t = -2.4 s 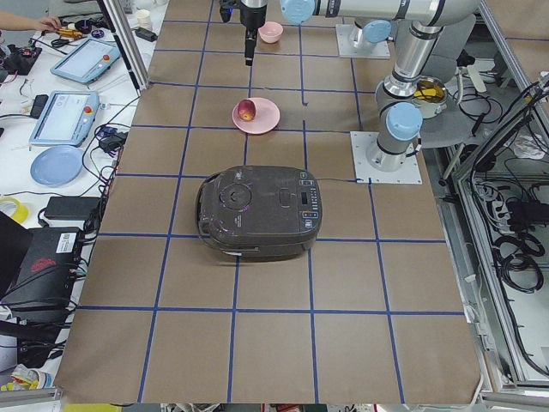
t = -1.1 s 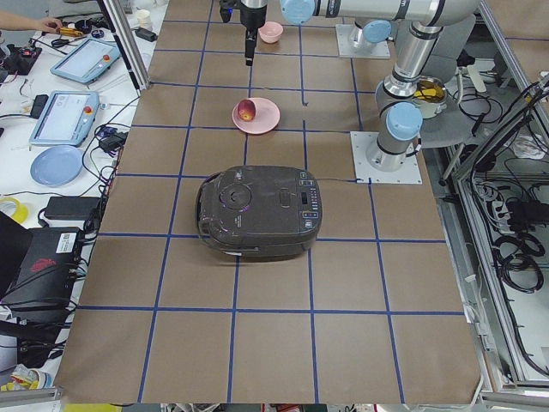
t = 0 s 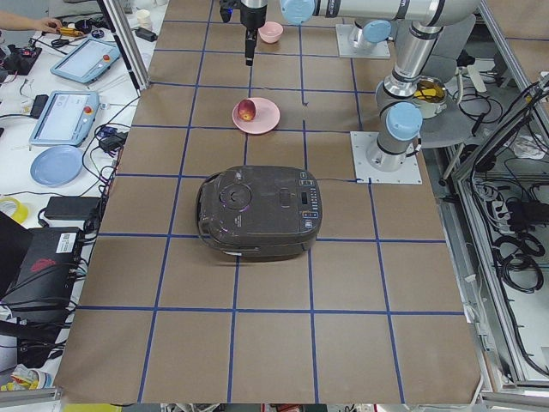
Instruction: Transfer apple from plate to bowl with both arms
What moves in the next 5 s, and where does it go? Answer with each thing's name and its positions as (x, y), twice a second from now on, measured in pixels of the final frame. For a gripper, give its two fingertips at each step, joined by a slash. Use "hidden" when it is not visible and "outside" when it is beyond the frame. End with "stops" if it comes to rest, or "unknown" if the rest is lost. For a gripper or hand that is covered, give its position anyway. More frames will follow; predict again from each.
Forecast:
small pink bowl: (270, 32) (270, 32) (270, 32) (270, 32) (270, 32) (270, 32) (270, 32) (270, 32) (270, 32) (270, 37) (271, 46)
left gripper: (249, 65)/(250, 57) (249, 65)/(250, 57) (249, 65)/(250, 57) (250, 66)/(250, 58) (252, 69)/(252, 59) (253, 73)/(254, 63) (252, 86)/(253, 77) (251, 100)/(252, 90) (250, 112)/(251, 102) (249, 116)/(250, 105) (248, 118)/(249, 106)
right gripper: outside outside outside outside outside outside outside outside (270, 30)/(269, 24) (270, 33)/(269, 29) (271, 42)/(270, 39)

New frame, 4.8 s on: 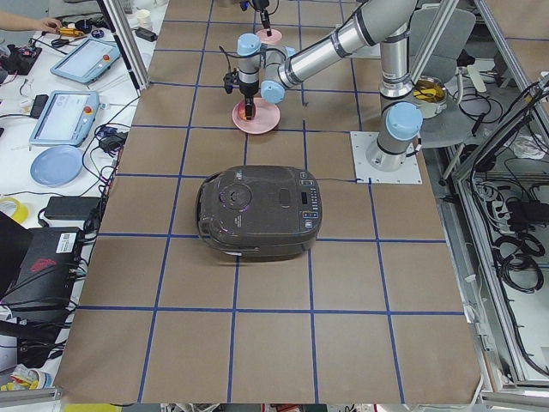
red apple: (246, 110) (246, 110) (245, 108) (243, 106) (243, 87) (250, 73) (263, 64) (270, 61) (273, 64) stops
small pink bowl: (269, 39) (272, 54) hidden hidden (275, 70) stops
left gripper: (249, 118)/(250, 106) (248, 118)/(249, 106) (246, 115)/(247, 104) (244, 113)/(245, 101) (245, 94)/(246, 84) (253, 80)/(254, 70) (267, 70)/(267, 61) (274, 67)/(274, 58) (275, 69)/(275, 59) (276, 72)/(276, 61) (268, 79)/(268, 69)
right gripper: (269, 35)/(269, 32) (272, 50)/(272, 46) (272, 53)/(271, 49) (271, 56)/(270, 50) (264, 39)/(263, 33) outside outside outside outside outside outside

